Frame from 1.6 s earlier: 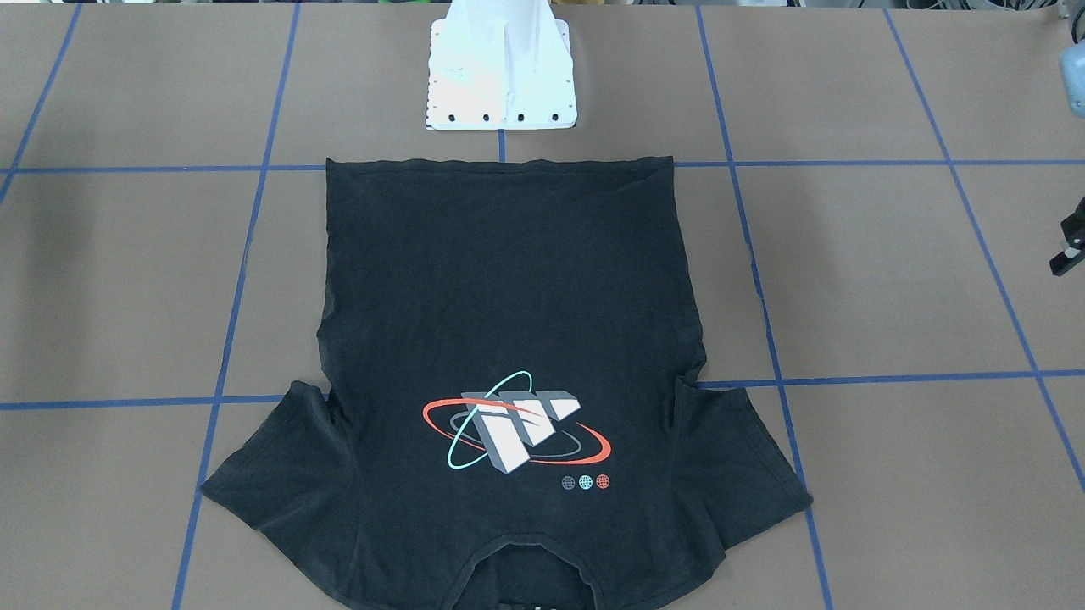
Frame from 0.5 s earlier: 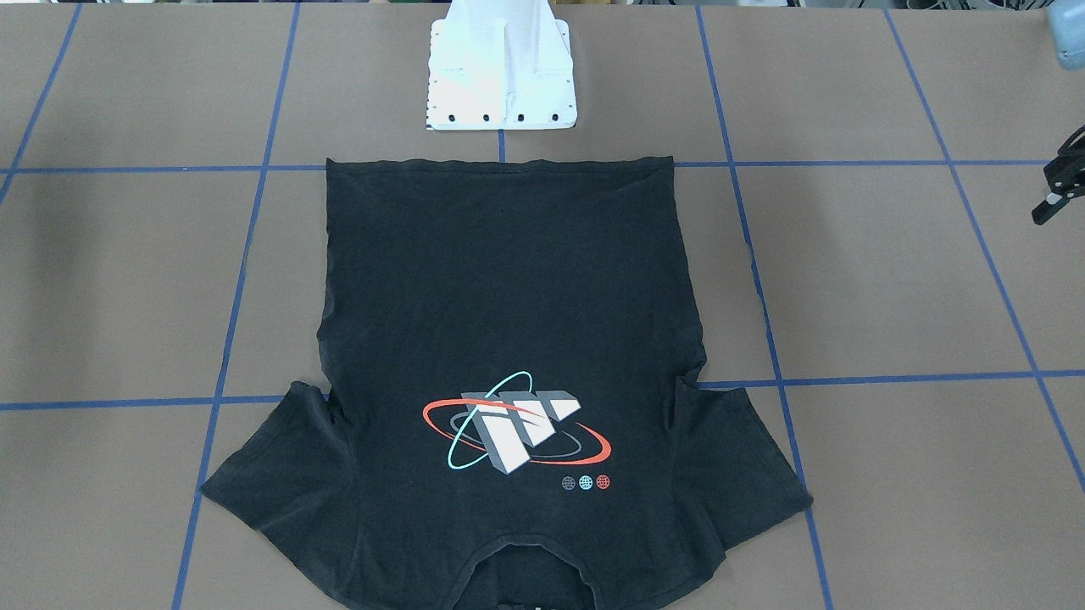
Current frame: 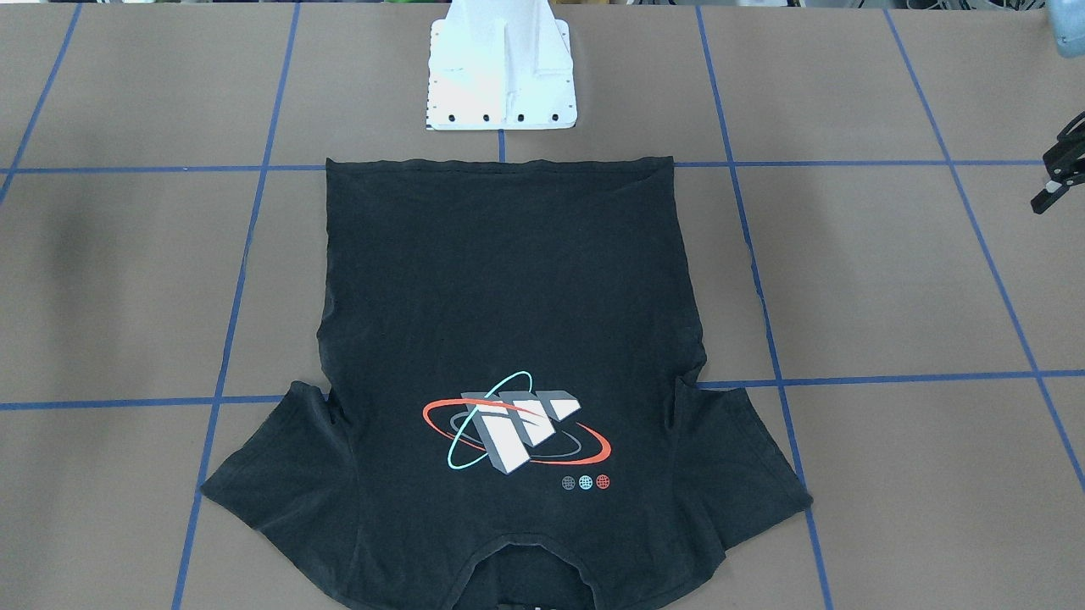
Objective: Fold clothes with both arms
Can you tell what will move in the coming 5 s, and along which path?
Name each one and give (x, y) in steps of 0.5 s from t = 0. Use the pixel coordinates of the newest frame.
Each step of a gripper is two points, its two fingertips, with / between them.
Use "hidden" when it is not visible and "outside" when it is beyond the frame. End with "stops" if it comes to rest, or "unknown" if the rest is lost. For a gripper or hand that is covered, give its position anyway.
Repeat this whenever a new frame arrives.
robot's left gripper: outside/(1038, 212) outside/(1037, 210) outside/(1036, 209) outside/(1036, 206) outside/(1035, 206) outside/(1035, 204) outside/(1034, 202) outside/(1030, 186) outside/(1027, 185) outside/(1029, 222) (1063, 314)/(993, 285)
robot's right gripper: outside (102, 425)/(32, 435) (202, 483)/(140, 481) (224, 490)/(170, 485) (227, 490)/(179, 485) (213, 491)/(207, 490) (233, 482)/(233, 482) (340, 452)/(340, 452) (395, 486)/(394, 486) (441, 486)/(409, 477) (464, 462)/(406, 446)

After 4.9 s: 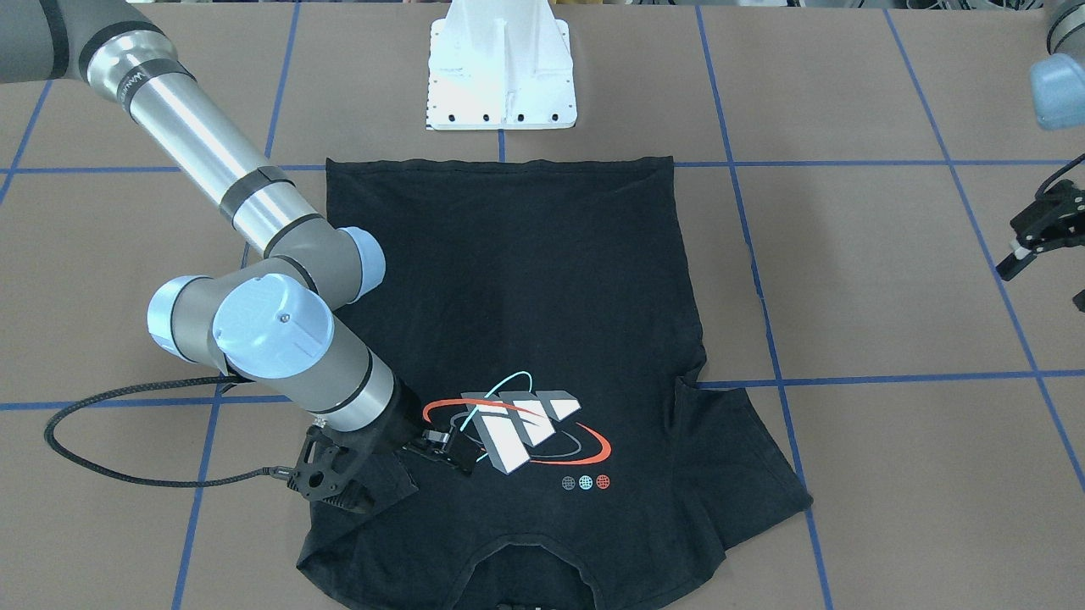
robot's left gripper: (1076, 308)/(1004, 279) (934, 387)/(869, 359) (859, 472)/(801, 444) (838, 501)/(788, 478) (833, 510)/(790, 490) (826, 518)/(789, 502) (815, 518)/(792, 509) (792, 507)/(792, 507) (725, 477)/(725, 477) (615, 476)/(615, 476) (629, 467)/(591, 458)
robot's right gripper: (468, 469)/(410, 453) (416, 398)/(362, 389) (387, 353)/(336, 349) (383, 341)/(333, 339) (395, 337)/(345, 336) stops

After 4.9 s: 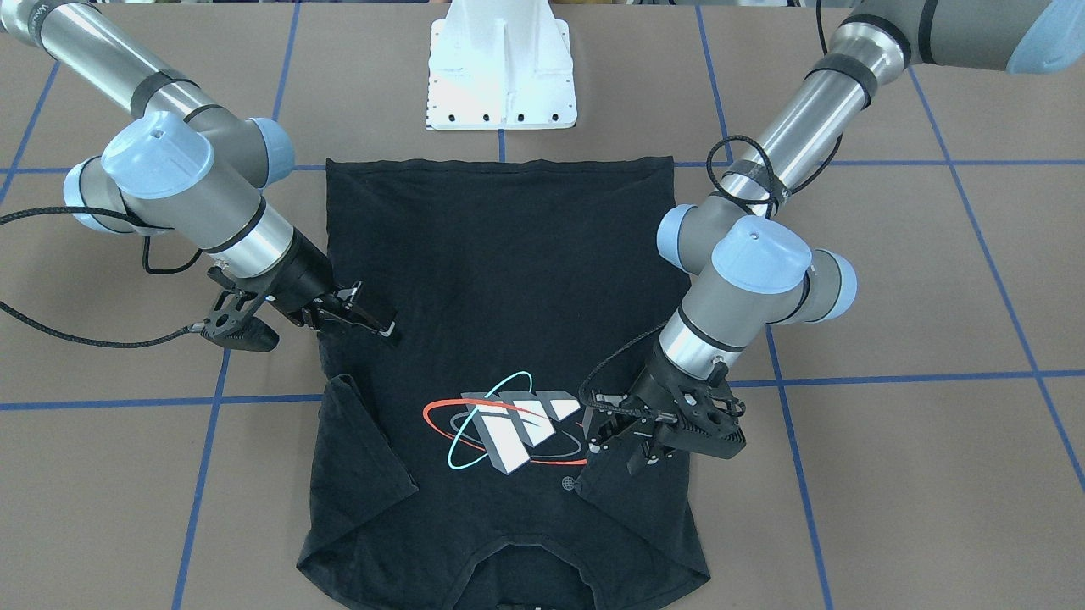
robot's left gripper: (623, 473)/(594, 467) (686, 376)/(630, 356) (698, 286)/(651, 264) (668, 257)/(623, 238) (660, 250)/(616, 231) (661, 250)/(618, 232) (662, 249)/(620, 232) (645, 207)/(607, 203) (644, 189)/(605, 190) stops
robot's right gripper: (397, 344)/(347, 340) (397, 307)/(352, 291) (356, 210)/(311, 193) (352, 180)/(313, 162) (353, 175)/(320, 159) (348, 174)/(326, 164) (332, 168)/(332, 168) (325, 159)/(325, 159) (330, 164)/(320, 159) (343, 170)/(312, 156) (339, 170)/(321, 162)

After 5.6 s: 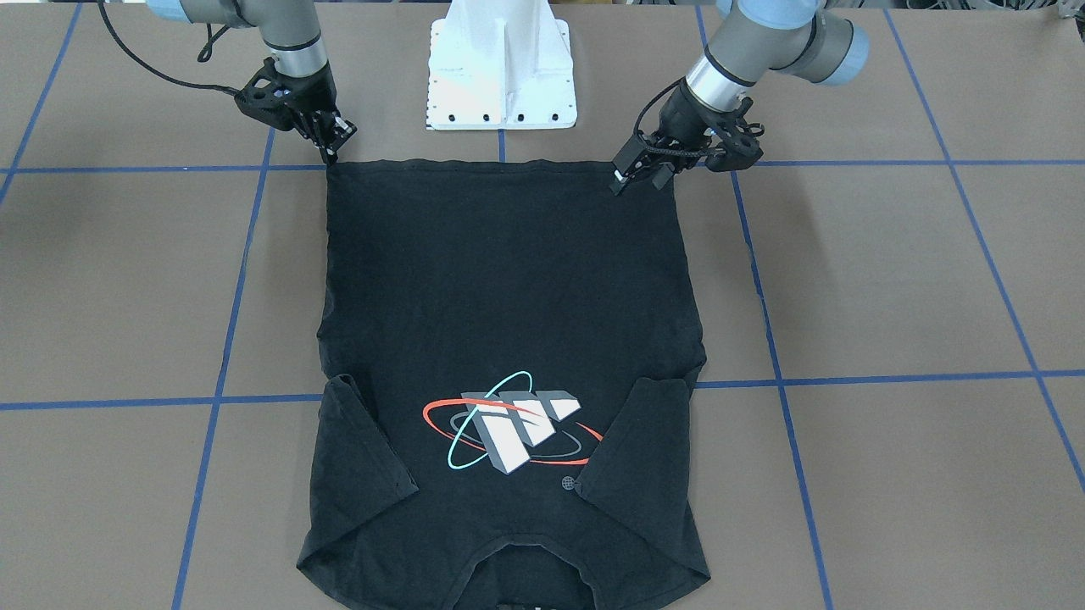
black printed T-shirt: (505, 390) (505, 390) (505, 390) (505, 390) (505, 390) (505, 390) (505, 390) (501, 371) (497, 353) (497, 375) (497, 397)
robot's left gripper: (654, 187)/(614, 192) (664, 171)/(624, 183) (693, 146)/(655, 161) (687, 145)/(652, 160) (682, 151)/(654, 164) (677, 155)/(653, 167) (669, 160)/(658, 165) (658, 145)/(657, 145) (660, 91)/(659, 91) (663, 101)/(662, 101) (686, 197)/(686, 197)
robot's right gripper: (333, 163)/(332, 163) (328, 157)/(328, 157) (326, 156)/(325, 156) (326, 156)/(326, 156) (327, 156)/(327, 156) (326, 156)/(326, 156) (326, 156)/(326, 156) (326, 152)/(326, 152) (301, 103)/(301, 103) (282, 109)/(282, 109) (287, 199)/(287, 199)

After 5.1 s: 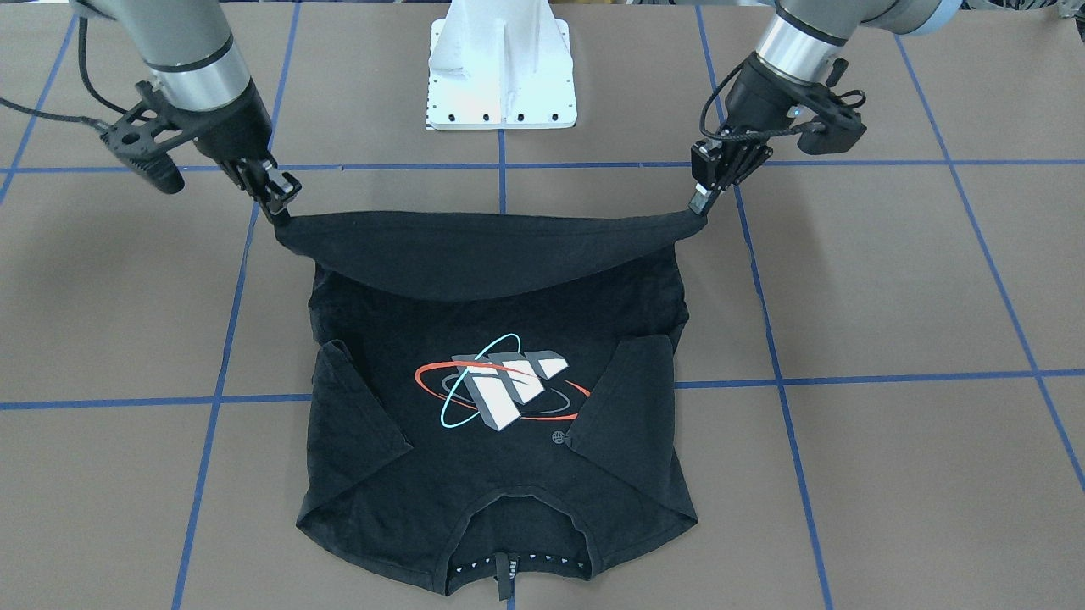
black printed T-shirt: (497, 400) (498, 412) (500, 425) (502, 437) (504, 444) stops
robot's left gripper: (694, 209)/(693, 210) (721, 300)/(721, 300) (734, 387)/(733, 388) (727, 446)/(727, 447) (721, 484)/(720, 484) (732, 494)/(731, 494) (747, 483)/(717, 502) stops
robot's right gripper: (283, 217)/(283, 217) (247, 325)/(246, 324) (255, 416)/(254, 416) (256, 459)/(256, 459) (257, 462)/(257, 462) (262, 476)/(261, 476) (280, 488)/(260, 472) (298, 420)/(271, 399) (327, 323)/(300, 305) (338, 318)/(312, 301) (347, 327)/(323, 311)

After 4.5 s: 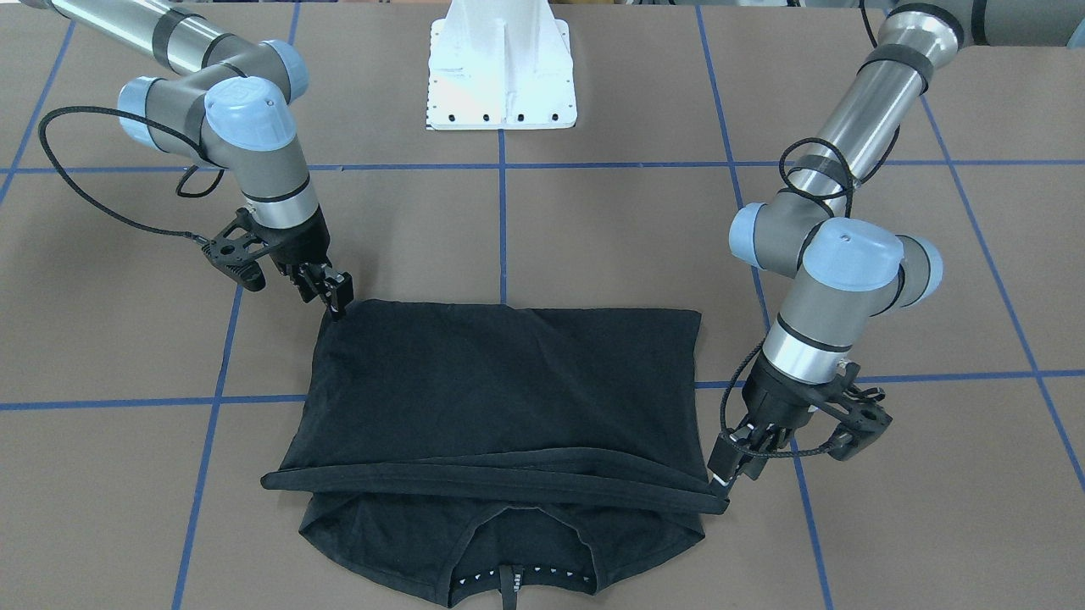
black printed T-shirt: (504, 451) (504, 451) (504, 451) (501, 446) (474, 387) (437, 307) (418, 264) (416, 257) stops
robot's left gripper: (746, 478)/(716, 495) (747, 478)/(717, 495) (747, 478)/(717, 495) (750, 480)/(720, 498) (739, 474)/(707, 490) (723, 403)/(691, 413) (657, 310)/(625, 320) (632, 274)/(602, 284) (623, 273)/(604, 280) (613, 276)/(612, 276) (616, 282)/(616, 283)
robot's right gripper: (339, 318)/(313, 301) (347, 327)/(323, 312) (341, 327)/(328, 318) (336, 319)/(335, 318) (319, 224)/(318, 223) (361, 102)/(360, 102) (364, 81)/(363, 81) stops

